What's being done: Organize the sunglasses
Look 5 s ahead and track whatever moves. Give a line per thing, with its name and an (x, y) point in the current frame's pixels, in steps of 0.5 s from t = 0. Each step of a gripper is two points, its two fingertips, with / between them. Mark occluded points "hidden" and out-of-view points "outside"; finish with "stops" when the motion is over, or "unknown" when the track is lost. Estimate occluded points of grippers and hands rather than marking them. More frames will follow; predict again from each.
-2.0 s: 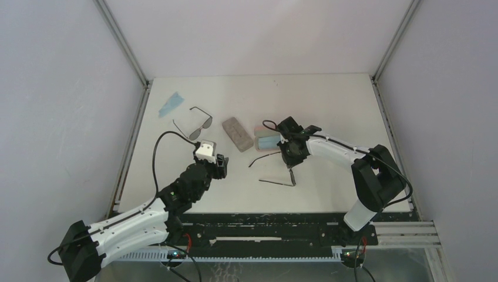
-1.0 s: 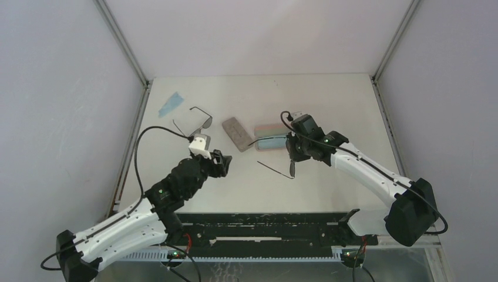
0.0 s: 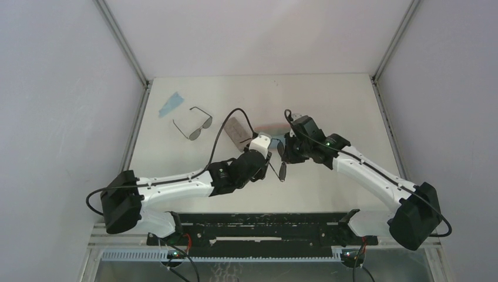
black sunglasses: (279, 160) (279, 165) (284, 168) (285, 170) (282, 171) (278, 171) (278, 171) (290, 171) (301, 171) (304, 171) (305, 171)
left gripper: (267, 167)/(270, 157) (275, 167)/(278, 157) (254, 156)/(256, 146) (243, 152)/(246, 142) (250, 161)/(253, 152) (262, 168)/(265, 158) (267, 170)/(270, 160) (272, 144)/(278, 134) (275, 126)/(284, 117) (274, 129)/(282, 120) (274, 132)/(279, 126)
right gripper: (283, 161)/(283, 157) (280, 166)/(280, 162) (285, 170)/(285, 166) (287, 173)/(286, 169) (284, 173)/(283, 169) (280, 173)/(279, 169) (280, 172)/(279, 168) (292, 173)/(292, 169) (302, 173)/(302, 169) (307, 173)/(307, 170) (307, 172)/(307, 169)

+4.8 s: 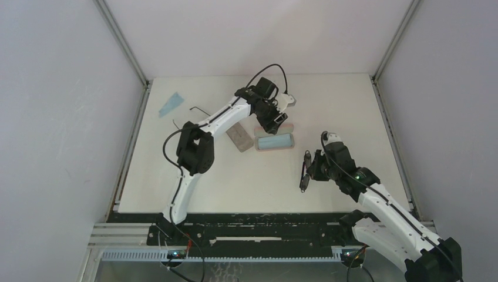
black sunglasses: (305, 171) (305, 171) (306, 171) (304, 172) (300, 172) (293, 171) (277, 171) (264, 170) (259, 170) stops
pink glasses case: (274, 137) (275, 138) (275, 139) (263, 162) (254, 171) stops
left gripper: (275, 132)/(280, 125) (274, 132)/(276, 127) (269, 134)/(270, 129) (256, 158)/(254, 155) (249, 169)/(245, 167) stops
right gripper: (307, 172)/(307, 169) (307, 172)/(307, 169) (307, 172)/(307, 169) (305, 174)/(305, 170) (302, 173)/(302, 170) (294, 172)/(294, 169) (279, 171)/(279, 168) (266, 170)/(266, 167) (261, 169)/(261, 166) stops

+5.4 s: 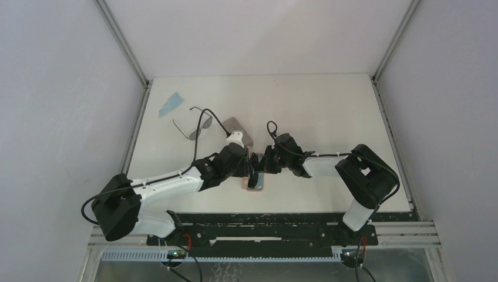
left gripper: (249, 170)/(245, 168) (249, 170)/(245, 168) (249, 170)/(245, 168) (249, 170)/(245, 168) (249, 170)/(245, 168) (249, 170)/(245, 168) (248, 171)/(245, 166) (245, 165)/(248, 158) (243, 168)/(246, 161) (245, 168)/(248, 161) (247, 168)/(250, 161)

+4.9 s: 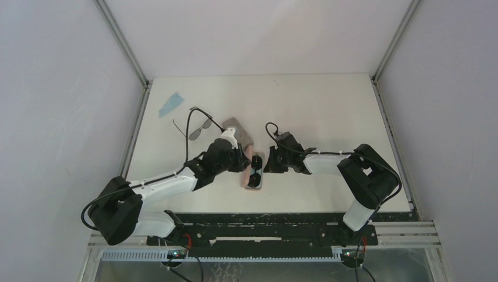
pink glasses case: (252, 169) (252, 169) (253, 170) (254, 171) (254, 171) (254, 171) (254, 171) (257, 170) (286, 149) (313, 139) (320, 135)
left gripper: (247, 167)/(250, 161) (252, 169)/(255, 163) (253, 172)/(256, 167) (245, 173)/(248, 166) (226, 165)/(230, 153) (215, 172)/(219, 160) (213, 174)/(216, 162) (212, 174)/(216, 162) (215, 175)/(220, 164) (218, 177)/(224, 167) (221, 178)/(225, 167)
right gripper: (263, 171)/(265, 167) (263, 171)/(265, 166) (266, 169)/(267, 164) (264, 167)/(269, 165) (252, 169)/(267, 171) (239, 166)/(262, 171) (240, 172)/(264, 173) (245, 171)/(267, 171) (275, 153)/(297, 151) (305, 142)/(324, 139) (312, 137)/(331, 134)

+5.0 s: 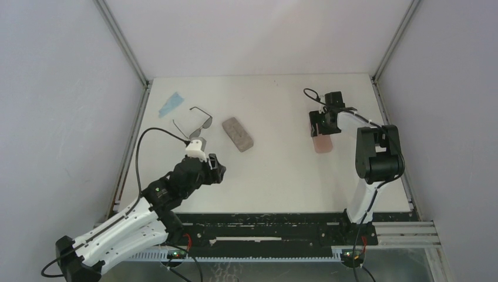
grey-brown glasses case: (237, 134) (237, 134) (237, 134) (237, 134) (237, 134) (238, 134) (239, 134) (253, 147) (275, 169) stops
left gripper: (221, 178)/(226, 167) (219, 169)/(223, 158) (203, 144)/(209, 137) (199, 118)/(207, 113) (201, 114)/(210, 109) (201, 133)/(207, 125) (200, 152)/(204, 141) (200, 160)/(205, 148) stops
right gripper: (313, 136)/(331, 133) (313, 131)/(331, 128) (286, 146)/(303, 145) (278, 165)/(294, 163) (267, 167)/(283, 162) (255, 157)/(270, 151) (242, 147)/(256, 139) (249, 156)/(263, 149) (268, 179)/(285, 174) (266, 183)/(284, 177) (266, 179)/(283, 172)

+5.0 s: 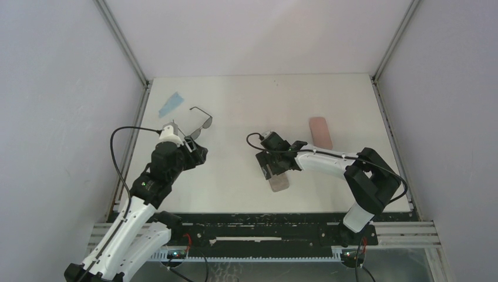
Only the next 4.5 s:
grey-brown glasses case: (275, 172) (274, 168) (271, 148) (259, 132) (247, 149) (245, 153) (241, 162) (239, 158) (242, 145) (251, 139)
left gripper: (203, 161)/(208, 150) (204, 160)/(209, 148) (212, 154)/(218, 143) (228, 145)/(216, 132) (237, 167)/(235, 139) (238, 171)/(235, 140) (240, 171)/(232, 141) (241, 167)/(231, 143) (243, 151)/(233, 138) (237, 149)/(221, 135)
right gripper: (266, 178)/(283, 171) (267, 174)/(283, 168) (266, 154)/(279, 151) (257, 140)/(266, 127) (250, 162)/(252, 139) (249, 168)/(250, 144) (246, 176)/(245, 151) (242, 172)/(243, 148) (245, 156)/(253, 139) (255, 148)/(266, 134)

